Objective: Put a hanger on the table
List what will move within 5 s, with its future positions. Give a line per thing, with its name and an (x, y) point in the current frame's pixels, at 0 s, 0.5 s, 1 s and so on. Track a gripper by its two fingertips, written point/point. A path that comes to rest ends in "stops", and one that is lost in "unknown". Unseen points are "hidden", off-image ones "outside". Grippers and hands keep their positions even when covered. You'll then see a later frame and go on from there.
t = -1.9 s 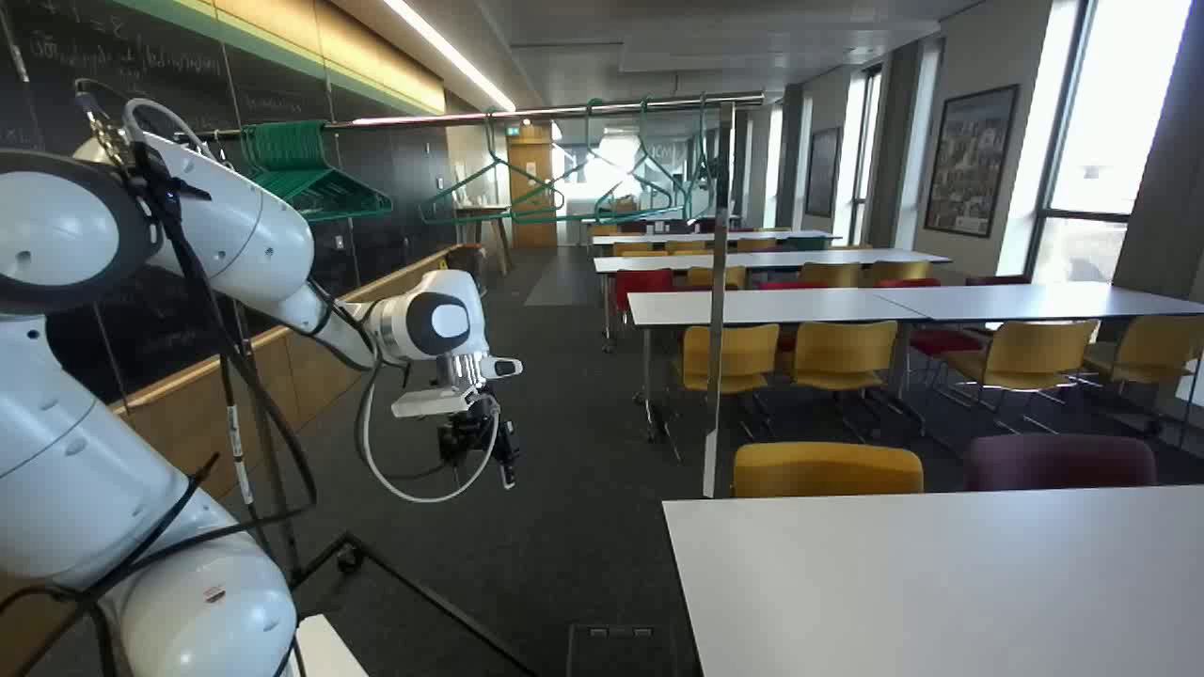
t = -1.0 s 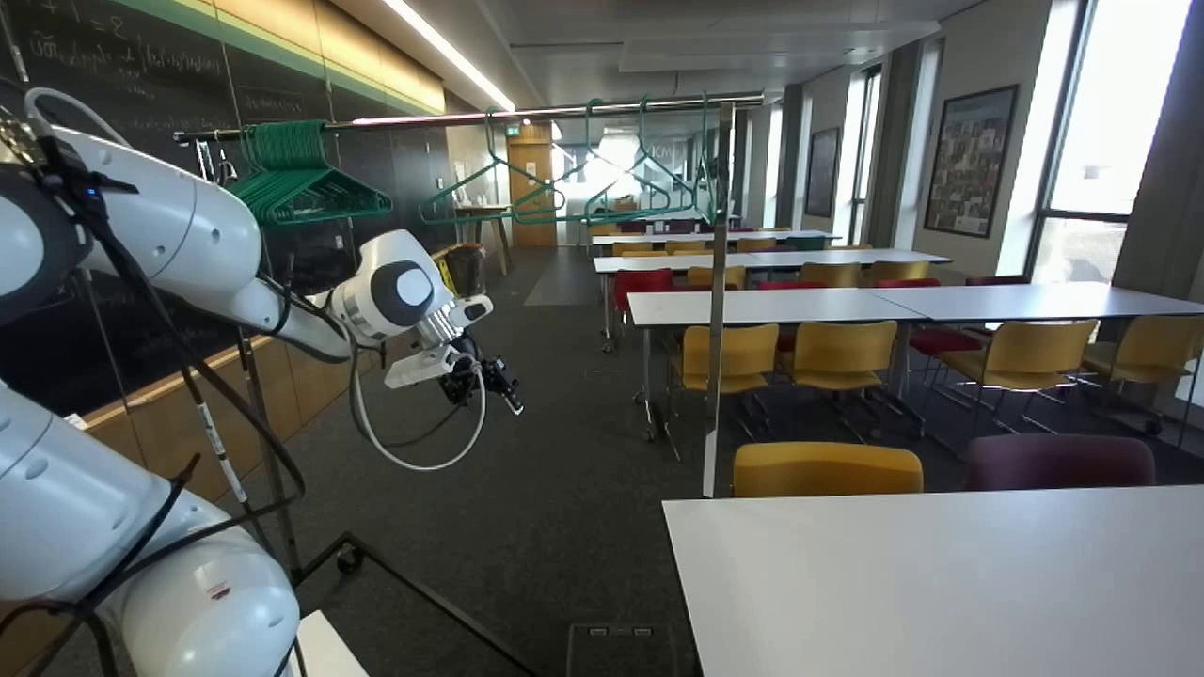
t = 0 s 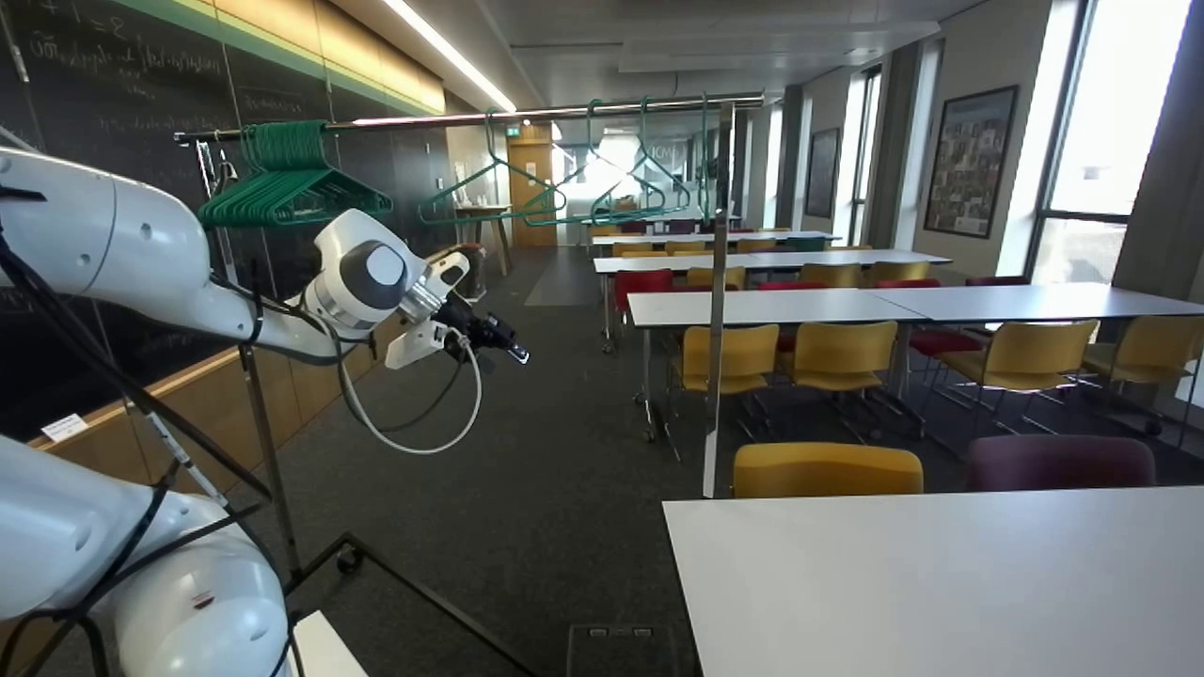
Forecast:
green plastic hanger: (591, 179) (591, 179) (591, 179) (591, 179) (591, 179) (591, 179) (591, 179) (594, 179) (592, 169) (558, 158) (516, 171)
gripper: (526, 357)/(495, 368) (537, 320)/(507, 332) (562, 236)/(534, 251) (566, 218)/(540, 230) (561, 218)/(536, 225) (547, 208)/(525, 215) (545, 211)/(536, 214) (542, 213)/(541, 213) (540, 208)/(539, 209) (512, 170)/(510, 171) (461, 197)/(459, 197)

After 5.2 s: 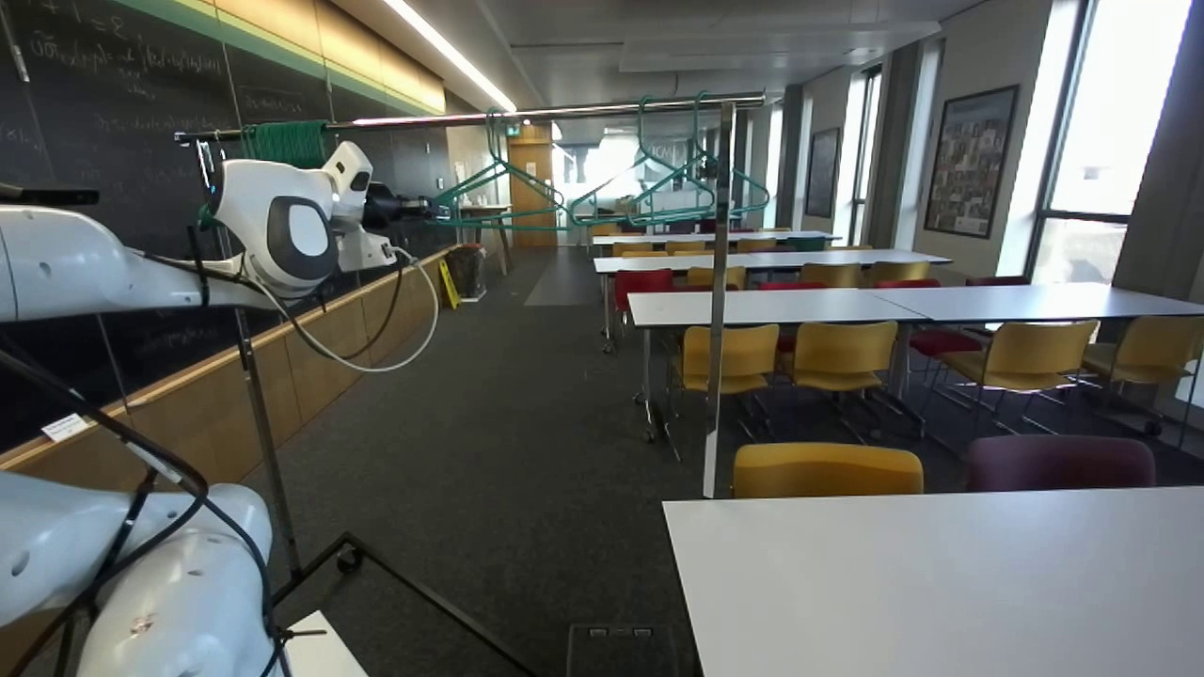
green plastic hanger: (502, 190) (523, 239) (581, 354) (641, 401) (701, 404) (731, 411) (745, 428) (759, 445) (754, 502) (774, 558) (804, 587)
gripper: (449, 212)/(447, 212) (461, 244)/(459, 245) (508, 335)/(507, 336) (556, 369)/(555, 371) (616, 376)/(615, 379) (648, 380)/(647, 383) (667, 417)/(666, 420) (663, 418)/(662, 421) (648, 471)/(647, 474) (671, 515)/(670, 518) (702, 536)/(701, 539)

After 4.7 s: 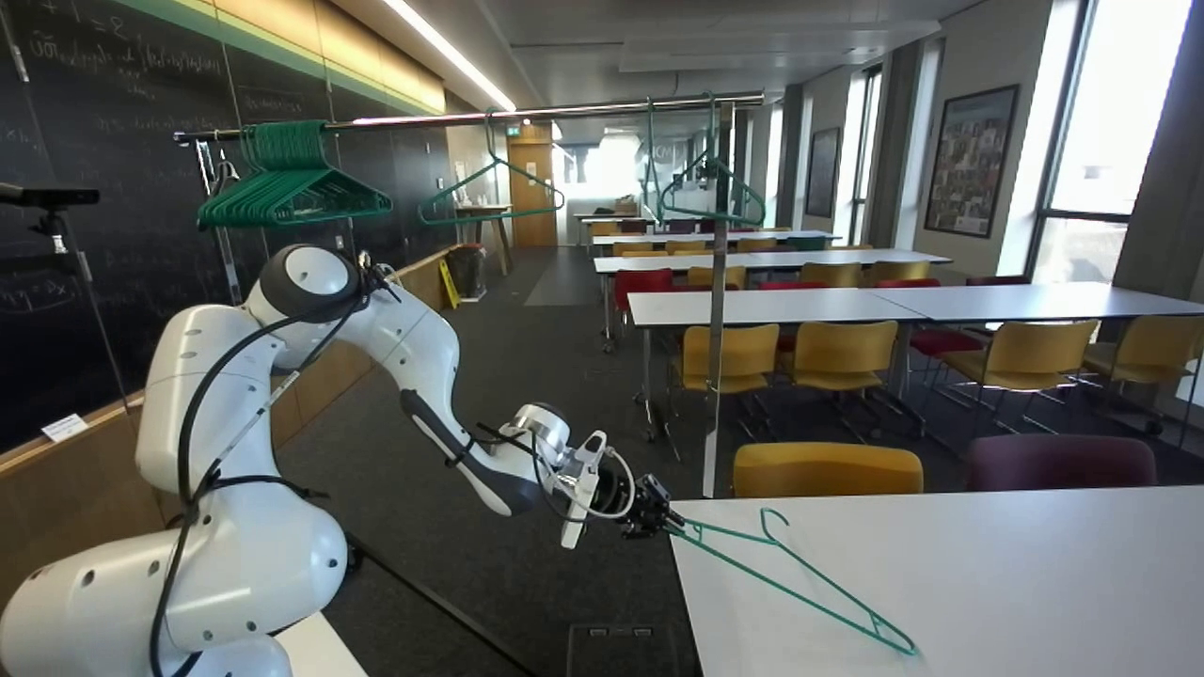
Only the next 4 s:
green plastic hanger: (788, 577) (818, 596) (812, 599) (799, 599) stops
gripper: (686, 526)/(685, 529) (712, 542)/(711, 545) (713, 542)/(702, 566) (696, 507)/(668, 535) (671, 486)/(638, 507) (617, 470)/(580, 485) (554, 482)/(512, 493) (534, 503)/(491, 512) (530, 502)/(487, 510)

